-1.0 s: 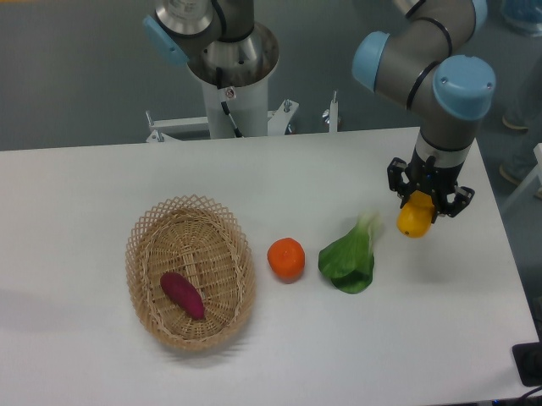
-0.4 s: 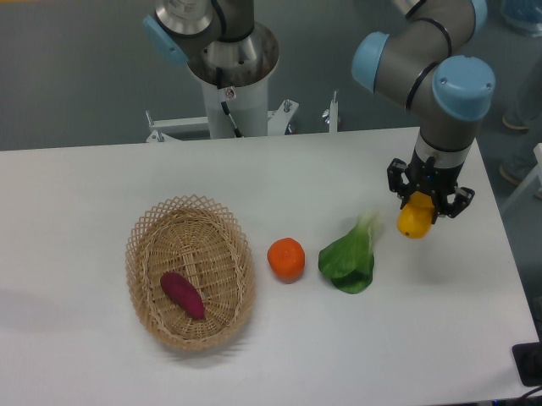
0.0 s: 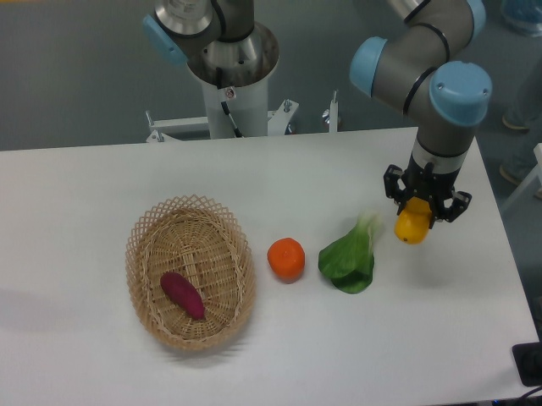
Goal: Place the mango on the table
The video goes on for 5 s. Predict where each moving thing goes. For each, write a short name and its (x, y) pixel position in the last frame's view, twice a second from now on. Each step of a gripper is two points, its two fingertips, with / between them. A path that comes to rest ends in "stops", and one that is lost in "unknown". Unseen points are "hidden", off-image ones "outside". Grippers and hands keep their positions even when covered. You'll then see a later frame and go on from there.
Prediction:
yellow mango: (418, 212) (408, 239) (395, 284) (371, 294) (346, 303) (326, 301) (319, 292) (328, 301) stops
gripper: (422, 221)/(407, 214) (413, 247)/(396, 242) (405, 290)/(385, 286) (397, 315)/(374, 315) (369, 319)/(346, 320) (340, 305)/(318, 305) (335, 294)/(313, 293) (350, 297)/(304, 296) (359, 304)/(312, 304) (386, 287)/(337, 277) (420, 261)/(372, 242)

